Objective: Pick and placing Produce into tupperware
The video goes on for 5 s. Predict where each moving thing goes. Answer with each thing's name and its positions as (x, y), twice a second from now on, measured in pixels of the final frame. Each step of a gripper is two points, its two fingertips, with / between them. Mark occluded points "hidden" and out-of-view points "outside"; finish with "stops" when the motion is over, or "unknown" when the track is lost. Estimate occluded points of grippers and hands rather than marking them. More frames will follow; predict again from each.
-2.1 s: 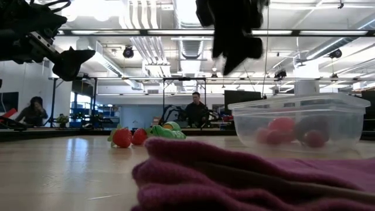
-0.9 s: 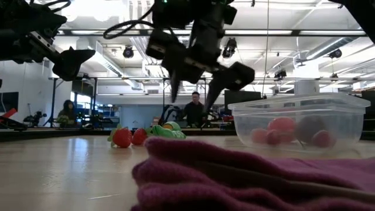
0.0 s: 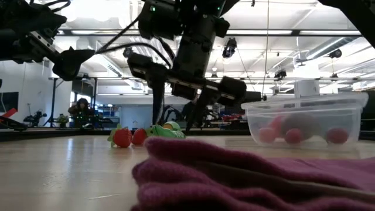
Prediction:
green pea pod: (168, 133) (168, 133) (168, 133) (170, 134) (175, 134) (180, 134) (175, 131) (199, 70) (245, 52) (284, 70) (317, 89)
robot's right gripper: (156, 125)/(184, 133) (158, 114)/(186, 121) (158, 121)/(186, 128) (152, 134)/(181, 142) (155, 135)/(186, 144) (161, 144)/(191, 151) (162, 141)/(180, 146) (192, 77)/(206, 79) (240, 61)/(257, 62) (292, 58)/(306, 56) (315, 100)/(332, 100)

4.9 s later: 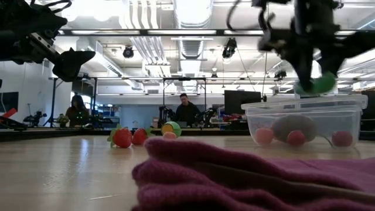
green pea pod: (315, 85) (324, 111) (329, 133) stops
small pink peach: (170, 137) (170, 137) (170, 137) (170, 137) (170, 137) hidden hidden hidden (174, 137) (175, 101) (242, 75)
brown kiwi: (294, 128) (290, 129) (285, 130) stops
robot's right gripper: (308, 92)/(324, 93) (309, 109)/(334, 111) (215, 69)/(225, 82) (185, 122)/(183, 123) (171, 130)/(170, 127) (167, 138)/(167, 135) (167, 137)/(167, 136) (173, 144)/(174, 142) (176, 145)/(176, 143) (172, 114)/(173, 114) (246, 65)/(246, 65)

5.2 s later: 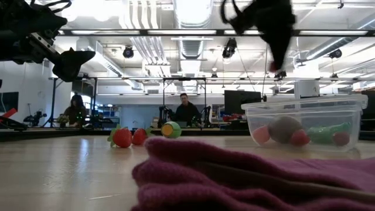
small pink peach: (276, 67) (301, 123) (307, 135) stops
red strawberry: (141, 137) (141, 137) (141, 137) (141, 137) (140, 137) (140, 137) (139, 137) (141, 128) (143, 118) (197, 84) (283, 68)
robot's right gripper: (278, 70)/(278, 69) (309, 106)/(312, 106) (206, 69)/(210, 78) (155, 104)/(159, 110) (143, 123)/(144, 121) (135, 127)/(139, 126) (133, 137)/(139, 136) (135, 136)/(140, 135) (136, 131)/(141, 130) (186, 79)/(188, 80) (274, 70)/(277, 70)

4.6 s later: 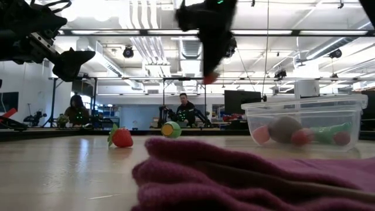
green pea pod: (330, 133) (331, 133) (332, 135) (324, 135) stops
red strawberry: (210, 76) (289, 79) (321, 135) hidden hidden hidden hidden hidden hidden hidden hidden
red strawberry: (121, 137) (121, 137) (121, 137) (121, 137) (121, 137) (121, 137) (122, 137) (123, 137) (124, 137) (125, 136) (133, 106)
robot's right gripper: (204, 75)/(206, 76) (290, 85)/(293, 84) (295, 108)/(302, 105) (189, 54)/(197, 67) (136, 99)/(145, 109) (100, 121)/(114, 122) (117, 134)/(128, 131) (117, 137)/(128, 134) (123, 148)/(134, 142) (122, 147)/(132, 143) (124, 133)/(133, 132)

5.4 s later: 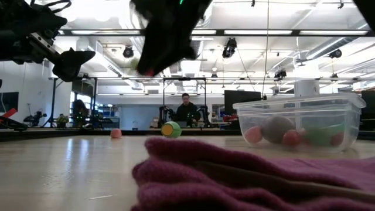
red strawberry: (144, 67) (236, 69) (295, 94) (313, 133) (309, 136) stops
robot's left gripper: (94, 55)/(70, 24) (94, 55)/(70, 25) (94, 55)/(70, 25) (94, 55)/(70, 24) (94, 55)/(70, 25) (94, 55)/(70, 24) (94, 55)/(70, 25) (99, 45)/(80, 11) (95, 49)/(90, 20) (100, 50)/(107, 29) (101, 54)/(108, 57)
robot's right gripper: (140, 76)/(148, 79) (234, 55)/(240, 57) (294, 97)/(301, 97) (297, 107)/(314, 106) (210, 84)/(230, 91) (179, 111)/(197, 122) (168, 108)/(184, 116) (191, 73)/(201, 79) (214, 57)/(221, 64) (230, 34)/(236, 43) (226, 46)/(234, 56)

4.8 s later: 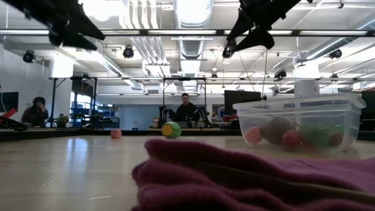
robot's left gripper: (99, 51)/(106, 43) (111, 79)/(105, 76) (117, 81)/(113, 77) (108, 84)/(109, 80) (107, 83)/(109, 81) (99, 93)/(104, 87) (106, 104)/(116, 98) (113, 125)/(123, 122) (111, 126)/(124, 122) (112, 137)/(125, 135) (114, 140)/(123, 139)
robot's right gripper: (227, 42)/(234, 51) (227, 48)/(234, 58) (227, 48)/(234, 57) (228, 50)/(236, 58) (228, 51)/(236, 59) (228, 51)/(236, 59) (229, 52)/(238, 60) stops

